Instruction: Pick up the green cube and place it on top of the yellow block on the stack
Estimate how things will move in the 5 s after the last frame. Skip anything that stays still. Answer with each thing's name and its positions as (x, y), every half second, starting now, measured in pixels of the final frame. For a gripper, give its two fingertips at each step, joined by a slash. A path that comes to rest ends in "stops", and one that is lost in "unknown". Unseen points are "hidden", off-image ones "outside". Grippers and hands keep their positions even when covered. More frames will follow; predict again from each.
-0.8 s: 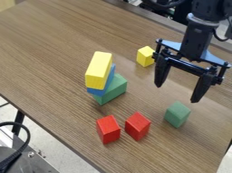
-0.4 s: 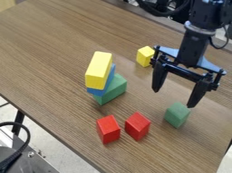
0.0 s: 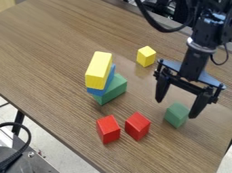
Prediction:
green cube: (177, 115) (177, 115) (176, 110) (161, 64) (134, 14) (114, 15) (106, 28) (104, 41) (106, 52) stops
black robot gripper: (159, 101)/(191, 117) (158, 110)/(190, 125) (160, 109)/(186, 121) (146, 66)/(173, 73) (119, 18)/(149, 21) (101, 18)/(129, 21) (93, 30)/(120, 31) (92, 42)/(118, 44) (94, 54)/(119, 55) (89, 54)/(122, 56) (98, 43)/(135, 45)

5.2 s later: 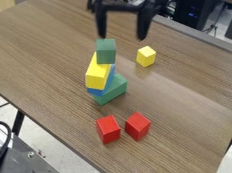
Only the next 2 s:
black robot gripper: (103, 37)/(141, 39) (116, 27)/(156, 32) (130, 65)/(167, 77) (137, 85)/(174, 97) (138, 87)/(174, 100)

